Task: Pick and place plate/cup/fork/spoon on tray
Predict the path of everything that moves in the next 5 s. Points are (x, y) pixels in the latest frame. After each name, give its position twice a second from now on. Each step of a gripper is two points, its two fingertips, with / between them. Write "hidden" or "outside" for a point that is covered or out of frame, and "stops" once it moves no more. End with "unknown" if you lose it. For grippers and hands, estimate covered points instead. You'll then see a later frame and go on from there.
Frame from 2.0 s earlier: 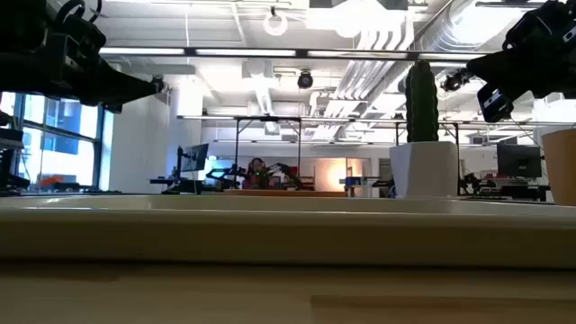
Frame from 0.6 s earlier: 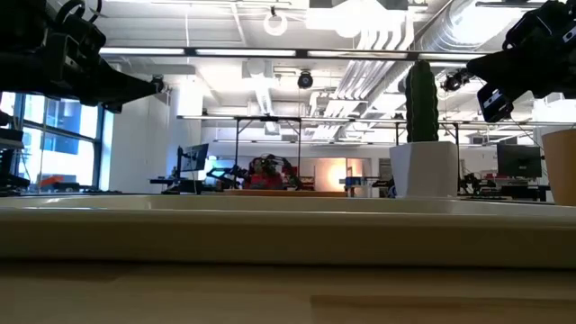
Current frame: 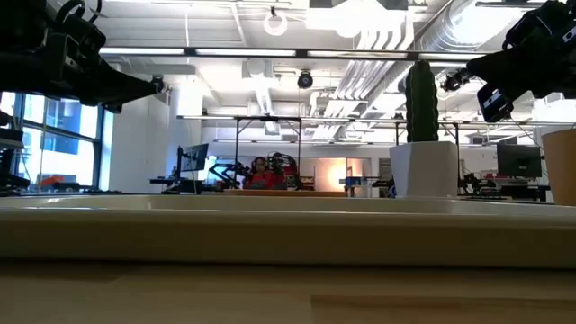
robot's left gripper: (156, 89)/(156, 89) (156, 89)/(156, 89) (160, 67)/(160, 67) (158, 67)/(158, 67) (179, 81)/(179, 81) (195, 107)/(198, 99) (219, 121)/(226, 111) (216, 119)/(224, 110) (200, 120)/(209, 111) (184, 134)/(194, 126) (189, 133)/(198, 125)
robot's right gripper: (469, 68)/(469, 68) (469, 68)/(469, 68) (467, 62)/(467, 62) (452, 36)/(452, 36) (457, 80)/(457, 81) (437, 68)/(437, 68) (397, 117)/(398, 119) (344, 164)/(361, 177) (338, 188)/(357, 196) (335, 199)/(356, 208) (333, 202)/(354, 212)

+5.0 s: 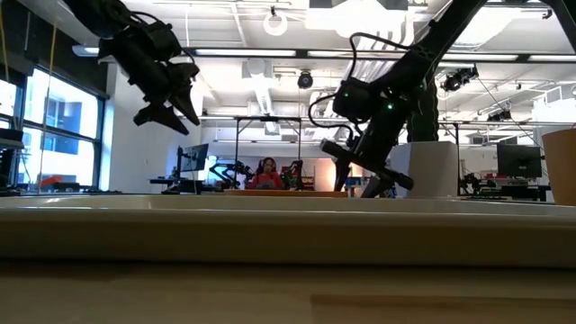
orange plate: (285, 195) (287, 193) (289, 168) (294, 144) (306, 168) (307, 192) (305, 201) stops
robot's left gripper: (189, 133)/(198, 125) (192, 125)/(201, 116) (192, 115)/(201, 104) (198, 69)/(208, 49) (218, 69)/(230, 46) (214, 50)/(226, 27) (245, 46)/(252, 33) (266, 52)/(272, 40) (287, 62)/(293, 47) (282, 59)/(288, 43) (277, 74)/(284, 60)
robot's right gripper: (333, 202)/(354, 212) (340, 205)/(348, 209) (339, 170)/(339, 170) (364, 166)/(364, 166) (392, 197)/(393, 197) (365, 141)/(378, 156) (380, 105)/(390, 118) (417, 100)/(429, 110) (514, 98)/(526, 106) (570, 136)/(568, 143) (570, 157)/(571, 160)

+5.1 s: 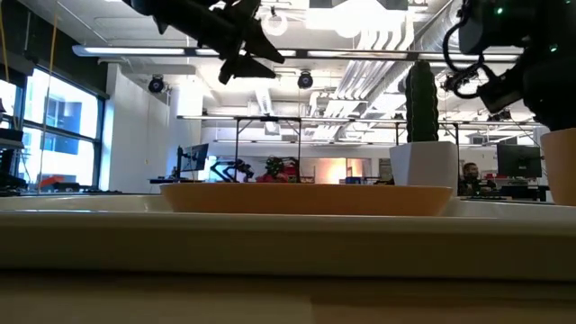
orange plate: (306, 201) (306, 201) (306, 201) (306, 201) (306, 201) (306, 201) (306, 201) (306, 201) (303, 201) (288, 200) (274, 199)
orange cup: (567, 168) (530, 158) (474, 144) (447, 172) (425, 175) (420, 176) (420, 176) (420, 176) (417, 175) (403, 175) (388, 175)
robot's left gripper: (275, 75)/(283, 62) (271, 83)/(279, 70) (263, 94)/(273, 81) (242, 113)/(253, 101) (234, 118)/(245, 108) (221, 125)/(232, 117) (220, 125)/(232, 116) (177, 134)/(184, 129) (147, 138)/(154, 129) (131, 164)/(137, 155) (132, 189)/(138, 185)
robot's right gripper: (572, 164)/(573, 165) (533, 149)/(533, 149) (475, 139)/(475, 139) (451, 168)/(451, 168) (429, 169)/(429, 169) (424, 165)/(432, 166) (415, 107)/(429, 115) (487, 92)/(504, 102) outside outside (570, 210)/outside

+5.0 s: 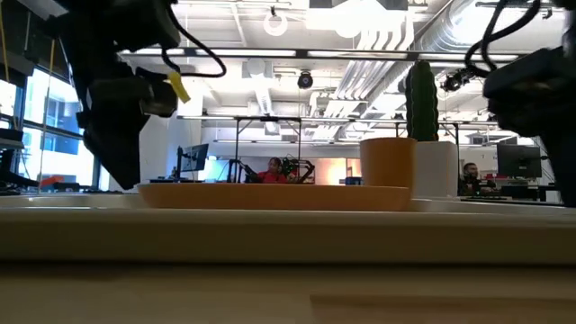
orange plate: (274, 199) (265, 198) stops
orange cup: (388, 175) (376, 175) stops
robot's left gripper: (132, 189)/(138, 185) (148, 189)/(155, 189) (158, 190)/(165, 189) (174, 203)/(181, 202) (197, 200)/(207, 198) (211, 156)/(223, 150) (210, 105)/(223, 92) (190, 107)/(203, 92) (190, 106)/(202, 91) (187, 112)/(199, 98) (187, 112)/(200, 99)
robot's right gripper: (570, 210)/outside (542, 209)/outside (549, 195)/outside (550, 194)/outside (551, 189)/outside outside outside outside outside outside outside

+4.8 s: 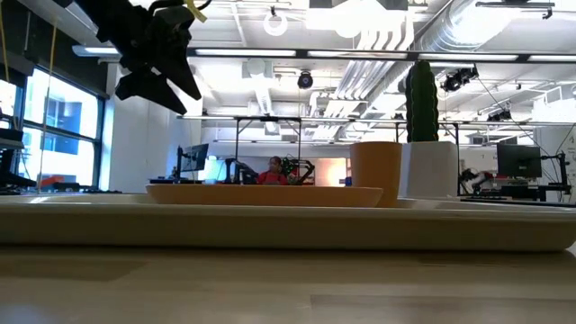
utensil with red and grey ends: hidden hidden hidden (431, 95) (389, 75) (341, 53) (305, 38) (314, 61) (297, 80) (222, 132) (147, 184)
robot's left gripper: (187, 112)/(199, 99) (188, 109)/(200, 97) (228, 75)/(232, 64) (284, 23)/outside (330, 9)/outside (337, 40)/(342, 20) (339, 46)/(344, 28) (342, 44)/(342, 43) (317, 53)/(317, 53) (191, 132)/(191, 132) (137, 186)/(137, 186)
robot's right gripper: outside outside outside (505, 54)/(505, 54) (397, 37)/(397, 37) (371, 33)/(371, 33) (359, 23)/(359, 23) (350, 17)/(350, 17) (343, 44)/(344, 46) (331, 37)/(340, 46) (331, 39)/(340, 47)

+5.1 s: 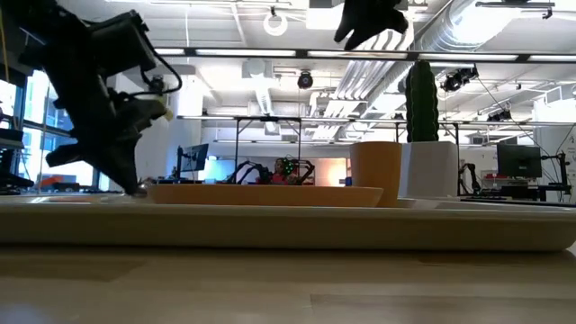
utensil with red and grey ends: (137, 191) (144, 201) stops
robot's left gripper: (133, 191)/(133, 191) (131, 193)/(138, 189) (155, 91)/(160, 81) outside outside (82, 32)/(70, 6) (50, 72)/(44, 53) (74, 92)/(74, 74) (74, 112)/(81, 98) (55, 131)/(58, 120) outside
robot's right gripper: (336, 43)/(344, 51) (336, 48)/(346, 57) (302, 44)/(311, 66) (151, 35)/(180, 68) (39, 63)/(77, 97) (52, 105)/(91, 130) (78, 86)/(112, 108) (175, 20)/(201, 36) (172, 30)/(194, 51) (252, 19)/(264, 50) (264, 21)/(276, 52)

